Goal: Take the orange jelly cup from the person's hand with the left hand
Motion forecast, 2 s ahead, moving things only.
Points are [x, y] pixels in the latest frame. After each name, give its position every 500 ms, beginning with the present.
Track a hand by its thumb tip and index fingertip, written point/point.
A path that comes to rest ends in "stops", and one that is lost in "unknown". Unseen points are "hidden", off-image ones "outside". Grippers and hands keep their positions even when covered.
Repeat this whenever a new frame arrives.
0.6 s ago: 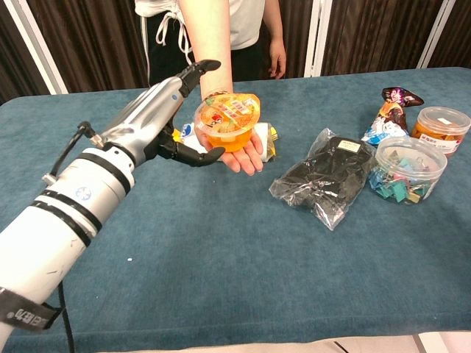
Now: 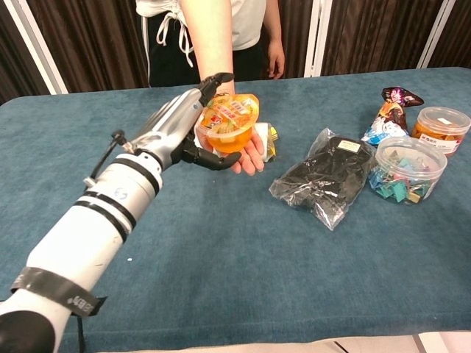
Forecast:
orange jelly cup: [228, 122] [238, 118] [231, 84] [155, 85] [64, 124]
left robot hand: [240, 154]/[233, 76] [245, 145]/[242, 90] [237, 113]/[233, 58] [163, 115]/[158, 57] [75, 152]/[69, 98]
person's outstretched hand: [209, 151]/[238, 172] [220, 149]/[248, 163] [211, 155]/[250, 155] [206, 151]/[250, 154] [205, 149]/[252, 152]

